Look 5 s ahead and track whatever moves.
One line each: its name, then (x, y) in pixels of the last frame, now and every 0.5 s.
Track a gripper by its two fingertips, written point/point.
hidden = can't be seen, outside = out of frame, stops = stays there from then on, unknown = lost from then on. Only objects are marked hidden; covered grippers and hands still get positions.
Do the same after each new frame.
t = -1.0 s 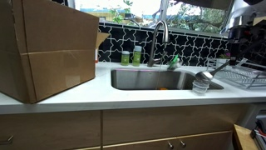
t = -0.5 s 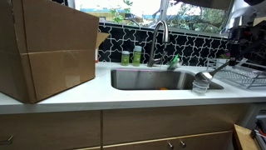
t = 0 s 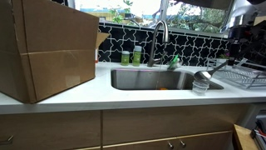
metal serving spoon with black handle: (227, 62) (227, 61) (229, 58) (231, 50) (231, 45) (232, 44) (232, 44) (234, 45) (240, 47) (241, 51) (241, 56)
gripper: (231, 67)/(231, 66) (230, 66)/(230, 66) (233, 63)/(233, 63) (236, 55)/(236, 54) (235, 48)/(234, 47) (235, 47)/(234, 46) (229, 47)/(228, 46) (228, 47)/(228, 46) (237, 47)/(237, 46) (241, 54)/(240, 53) (239, 60)/(238, 59)

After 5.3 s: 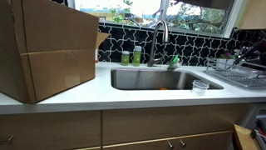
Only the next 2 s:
metal serving spoon with black handle: (241, 60) (242, 64) (244, 68) (244, 72) (245, 75)
gripper: (237, 63)/(236, 62) (236, 67)/(235, 66) (237, 69)/(234, 67) (243, 70)/(233, 62) (248, 61)/(236, 53)

